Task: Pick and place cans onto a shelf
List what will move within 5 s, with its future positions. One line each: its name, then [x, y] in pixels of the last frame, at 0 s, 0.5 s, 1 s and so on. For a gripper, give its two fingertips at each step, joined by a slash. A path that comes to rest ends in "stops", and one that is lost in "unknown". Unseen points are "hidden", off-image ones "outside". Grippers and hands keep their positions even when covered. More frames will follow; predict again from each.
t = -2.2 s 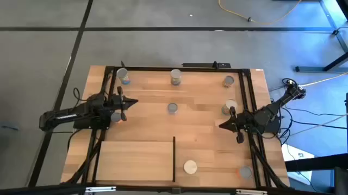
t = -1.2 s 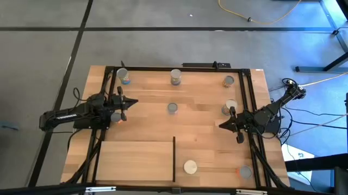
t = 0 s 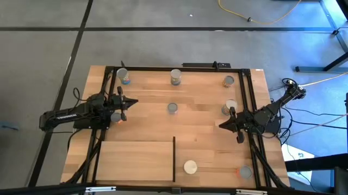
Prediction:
robot's left gripper: [139, 101]/[139, 101] [139, 101]/[139, 101] [139, 101]/[139, 101] [136, 96]/[136, 96] [134, 87]/[134, 87] [136, 83]/[136, 83] stops
robot's right gripper: [219, 127]/[219, 126] [223, 107]/[223, 107] [231, 91]/[231, 91] [234, 87]/[234, 86] [237, 94]/[237, 94] [238, 103]/[239, 102] [230, 102]/[234, 100] [228, 103]/[232, 101] [225, 109]/[228, 107] [226, 110]/[230, 108] [227, 107]/[230, 106]

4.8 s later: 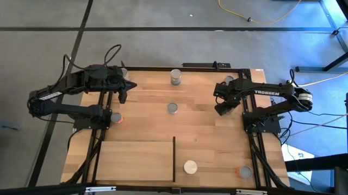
tall can with cream lid: [229, 107] [229, 106] [230, 106] [231, 106] [229, 106] [225, 107] [212, 107] [195, 106] hidden hidden hidden
robot's right gripper: [226, 109]/[230, 107] [227, 106]/[230, 105] [228, 106]/[229, 105] [229, 105]/[229, 105] [227, 105]/[227, 104] [225, 108]/[225, 108] [210, 105]/[210, 105] [193, 107]/[193, 107] [189, 114]/[189, 114] stops

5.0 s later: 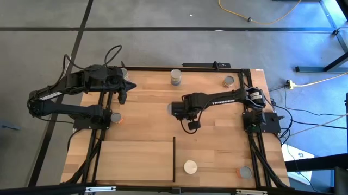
robot's left gripper: [137, 86]/[137, 86] [137, 84]/[137, 84] [137, 86]/[137, 86] [145, 91]/[145, 91] [162, 100]/[162, 100] [175, 98]/[175, 100] [180, 109]/[179, 111] [182, 111]/[181, 113] stops
robot's right gripper: [189, 115]/[188, 113] [182, 111]/[181, 108] [181, 98]/[181, 96] [193, 95]/[192, 92] [205, 89]/[205, 86] [218, 83]/[218, 80] stops

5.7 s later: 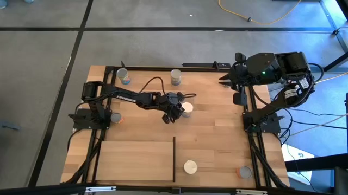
tall can with cream lid: [186, 109] [186, 107] [186, 102] [184, 97] [171, 99] [153, 107] [138, 121] [125, 139] [112, 159] [107, 166] [107, 165]
robot's left gripper: [184, 110]/[183, 112] [184, 111]/[183, 111] [185, 107]/[185, 107] [186, 98]/[186, 98] [173, 101]/[173, 101] [153, 105]/[153, 105] [137, 123]/[137, 123] [126, 139]/[126, 139] [111, 158]/[111, 158] [107, 165]/[107, 165] [108, 154]/[108, 154]
robot's right gripper: [219, 83]/[219, 80] [219, 83]/[219, 80] [219, 83]/[219, 80] [219, 83]/[219, 80] [219, 83]/[219, 80] [219, 82]/[219, 79] [219, 78]/[219, 75] [217, 77]/[218, 73] [216, 73]/[217, 69] [215, 68]/[216, 64] [215, 67]/[216, 64]

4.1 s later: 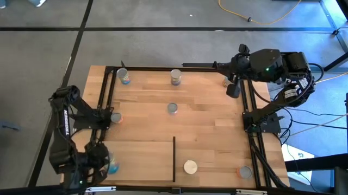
robot's left gripper: [110, 162]/[110, 162] [108, 163]/[108, 163] [108, 154]/[108, 154] [110, 165]/[110, 165] [111, 169]/[111, 169] [109, 171]/[109, 172] [107, 171]/[108, 172] [106, 171]/[107, 172] [105, 155]/[105, 156] [108, 151]/[108, 151] [108, 153]/[108, 153]

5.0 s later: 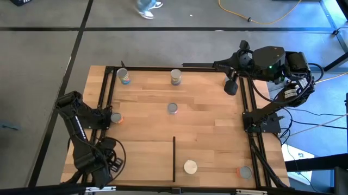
robot's left gripper: [108, 153]/[108, 153] [109, 158]/[109, 158] [111, 148]/[111, 148] [128, 120]/[128, 120] [125, 86]/[125, 86] [117, 77]/[119, 77] [120, 70]/[122, 70] [125, 72]/[127, 72] stops
robot's right gripper: [214, 66]/[215, 63] [214, 66]/[215, 63] [211, 65]/[212, 62] [201, 63]/[203, 60] [202, 61]/[203, 58] [201, 62]/[202, 59] [198, 60]/[199, 57] stops

